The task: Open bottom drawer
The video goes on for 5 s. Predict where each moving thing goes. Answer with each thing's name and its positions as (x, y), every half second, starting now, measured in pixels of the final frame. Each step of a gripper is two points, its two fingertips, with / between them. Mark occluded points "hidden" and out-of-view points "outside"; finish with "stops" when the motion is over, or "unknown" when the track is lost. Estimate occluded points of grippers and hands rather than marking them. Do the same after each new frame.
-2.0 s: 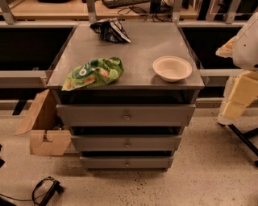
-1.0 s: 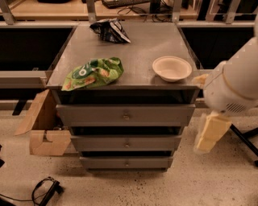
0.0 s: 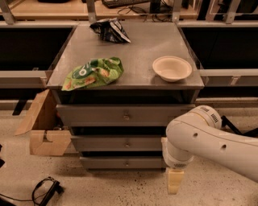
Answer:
robot gripper with yellow fingers: (172, 193)/(163, 140) (171, 191)/(163, 140) (173, 185)/(169, 141) (174, 180)/(174, 143) (174, 180)/(174, 144) (170, 187)/(169, 150) (165, 192)/(164, 156) (162, 191)/(161, 157) (160, 188)/(159, 156) (159, 186)/(159, 156) (158, 183)/(158, 154)

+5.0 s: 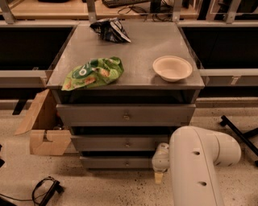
robot gripper with yellow fingers: (158, 183)/(158, 154) (156, 176)/(157, 156) (158, 166)/(158, 159) (158, 165)/(158, 160) (158, 165)/(158, 161) (158, 165)/(158, 161) (158, 165)/(158, 161) (158, 167)/(158, 159) (158, 175)/(158, 156) (158, 181)/(158, 153) (157, 185)/(157, 155)

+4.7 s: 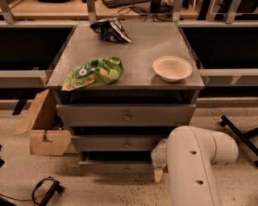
grey drawer with round knob: (127, 164) (127, 164) (127, 165) (127, 165) (127, 166) (127, 168) (127, 169) stops
robot gripper with yellow fingers: (158, 182)/(158, 152) (156, 187)/(157, 156) (156, 185)/(156, 160) (156, 180)/(156, 162) (155, 174)/(155, 165) (155, 175)/(155, 169) (155, 176)/(155, 172) (155, 179)/(155, 175) (155, 181)/(155, 176) (155, 186)/(155, 173) (155, 195)/(156, 169)

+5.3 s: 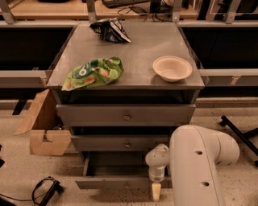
grey drawer with round knob: (127, 171) (127, 172) (127, 173) (127, 174) (127, 175) (127, 176) stops
robot gripper with yellow fingers: (156, 200)/(156, 167) (156, 202)/(156, 176) (155, 198)/(154, 181) (154, 196)/(154, 182) (154, 196)/(154, 183) (154, 195)/(154, 187) (154, 196)/(154, 189) (154, 196)/(154, 189) (154, 196)/(154, 189) (155, 204)/(154, 180) (155, 204)/(155, 178)

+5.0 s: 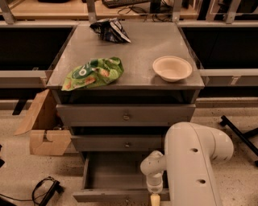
robot gripper with yellow fingers: (155, 204)/(155, 178) (160, 204)/(160, 187) (162, 204)/(162, 190) (162, 204)/(162, 191) (162, 204)/(162, 191) (162, 204)/(162, 192) stops

